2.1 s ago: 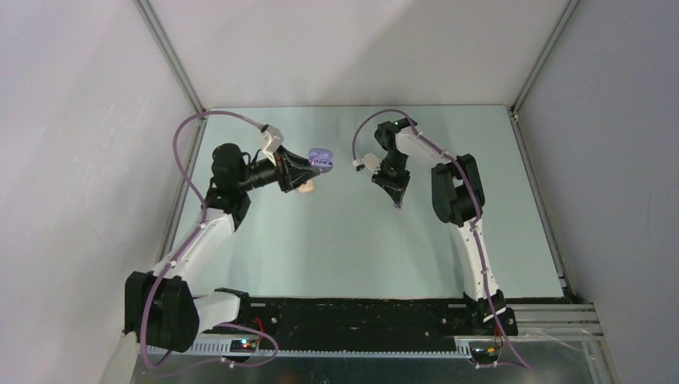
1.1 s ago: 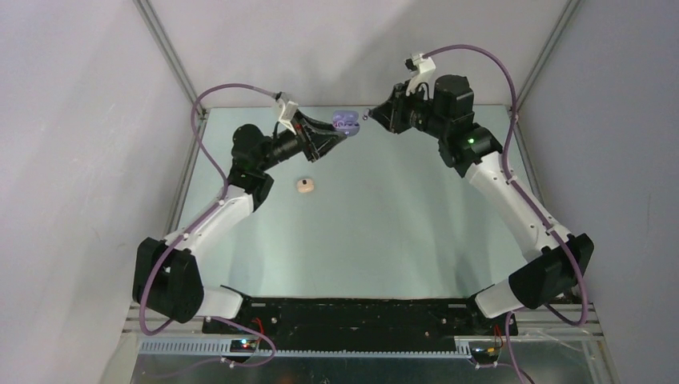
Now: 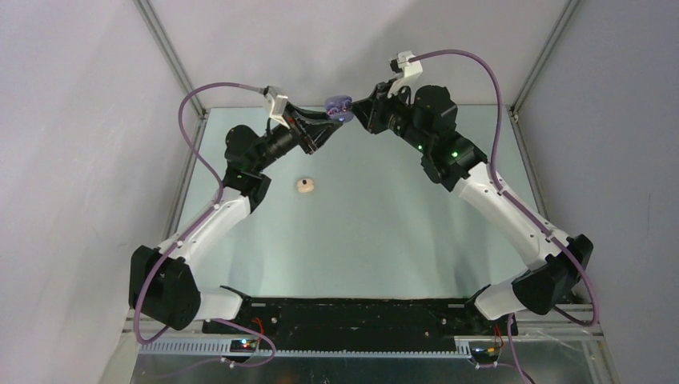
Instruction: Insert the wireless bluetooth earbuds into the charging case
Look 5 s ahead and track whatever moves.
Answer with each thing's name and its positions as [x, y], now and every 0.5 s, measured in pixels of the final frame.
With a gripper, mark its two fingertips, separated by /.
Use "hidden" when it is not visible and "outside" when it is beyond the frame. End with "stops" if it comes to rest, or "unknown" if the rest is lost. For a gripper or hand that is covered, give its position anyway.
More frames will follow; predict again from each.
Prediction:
purple charging case: [338, 108] [338, 108] [338, 107] [339, 108] [340, 109] [344, 118] [345, 125] stops
purple earbud: [348, 106] [346, 106] [345, 107] [346, 108] [346, 110] [349, 118] [350, 126] stops
robot's left gripper: [337, 116]/[341, 120] [336, 115]/[341, 120] [335, 114]/[340, 118] [335, 114]/[339, 118] [335, 113]/[339, 118] [341, 124]/[344, 130] [342, 130]/[345, 136] stops
robot's right gripper: [351, 105]/[353, 104] [348, 103]/[350, 102] [348, 104]/[350, 103] [345, 106]/[351, 104] [355, 111]/[365, 106] [353, 115]/[361, 106] [345, 120]/[354, 111] [346, 117]/[354, 108] [351, 113]/[363, 104] [351, 118]/[363, 110] [348, 122]/[360, 114]

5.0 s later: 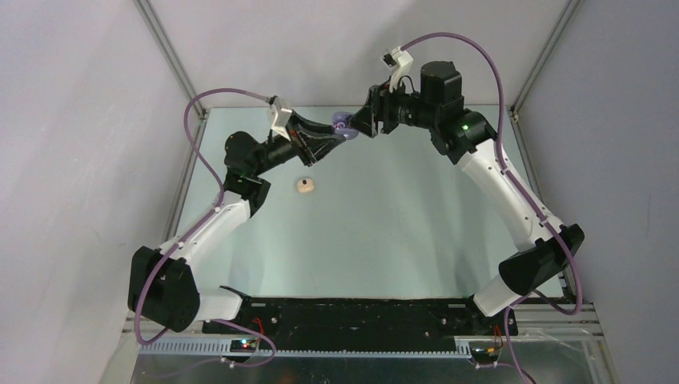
purple charging case: [346, 125] [345, 126] [346, 127] [346, 127] [347, 131] [349, 140] [350, 142] [351, 142] [353, 152] [352, 178] [338, 186]
purple earbud: [349, 126] [350, 126] [351, 128] [351, 128] [353, 132] [355, 142] hidden hidden hidden hidden hidden
robot's left gripper: [342, 130]/[345, 136] [341, 130]/[344, 136] [342, 132]/[344, 138] [341, 132]/[344, 138] [341, 133]/[344, 139] [345, 146]/[347, 153] [345, 146]/[346, 154] [345, 144]/[347, 150] [350, 151]/[352, 153] [349, 183]/[353, 182] [314, 174]/[338, 172]
robot's right gripper: [347, 122]/[360, 114] [356, 120]/[365, 110] [359, 122]/[364, 117] [358, 128]/[363, 124] [363, 140]/[370, 128] [360, 144]/[363, 128] [357, 146]/[361, 131] [355, 155]/[356, 136] [396, 169]/[415, 144] [412, 197]/[433, 177] [423, 180]/[450, 165]

